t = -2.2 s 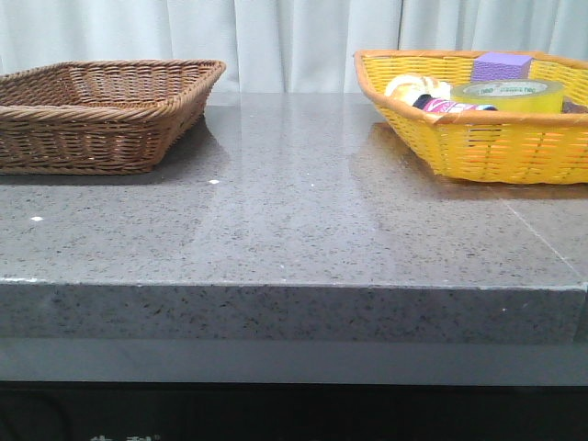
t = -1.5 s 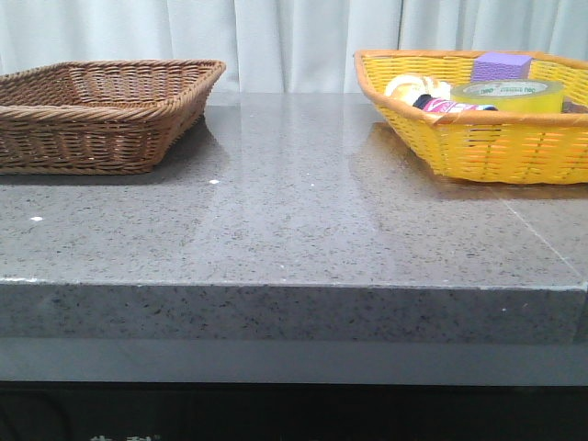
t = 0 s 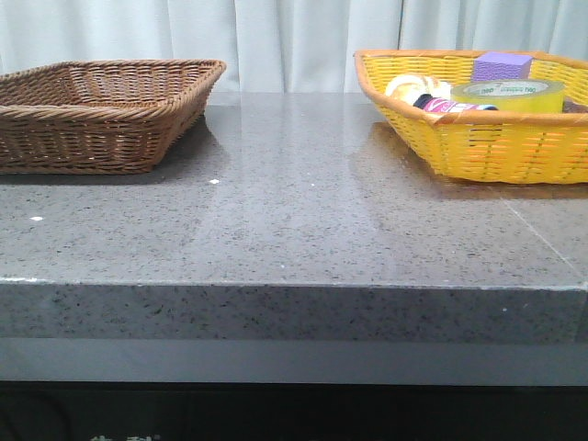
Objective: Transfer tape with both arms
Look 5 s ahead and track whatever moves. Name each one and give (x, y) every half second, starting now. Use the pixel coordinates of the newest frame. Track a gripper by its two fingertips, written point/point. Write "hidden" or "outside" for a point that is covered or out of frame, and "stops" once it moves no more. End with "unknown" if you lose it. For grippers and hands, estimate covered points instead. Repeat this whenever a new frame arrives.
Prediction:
yellow tape roll: (508, 107) (508, 107) (508, 107) (508, 107) (508, 107) (508, 107) (513, 83) (518, 61) hidden (264, 87) (267, 162)
robot's right gripper: outside outside outside outside (556, 30)/outside (525, 86)/(569, 91) (535, 95)/(556, 98) outside outside (297, 62)/(317, 61) (289, 127)/(318, 122)

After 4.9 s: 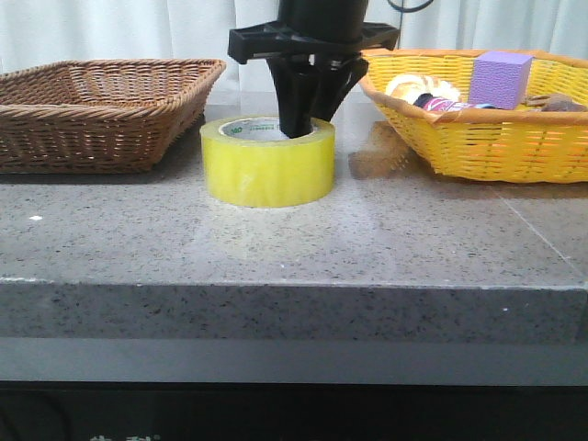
yellow tape roll: (267, 162) (267, 162) (267, 162) (267, 162) (267, 162) (267, 162) (267, 162) (267, 162) (262, 92) (214, 36) (121, 33)
robot's left gripper: outside outside outside outside outside (231, 34)/(245, 57) (264, 122)/(276, 145) (269, 172)/(279, 193) (285, 138)/(291, 146) (249, 19)/(262, 28) (122, 12)/(139, 18)
robot's right gripper: (293, 128)/(316, 124) outside outside outside stops

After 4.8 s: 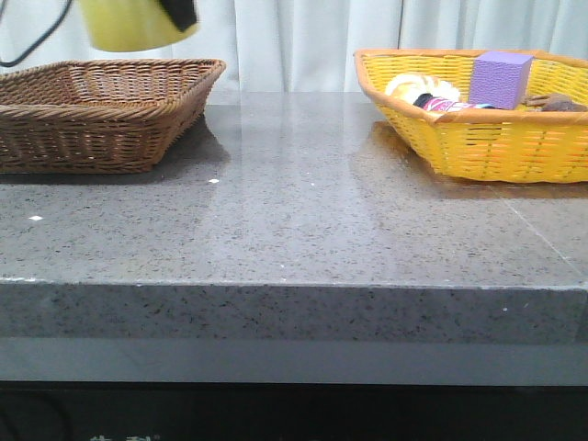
yellow tape roll: (138, 17) (94, 59) (101, 95) (105, 102) stops
robot's left gripper: (169, 11)/(186, 18) (101, 41)/(119, 46) (112, 85)/(144, 93) outside outside outside outside outside stops

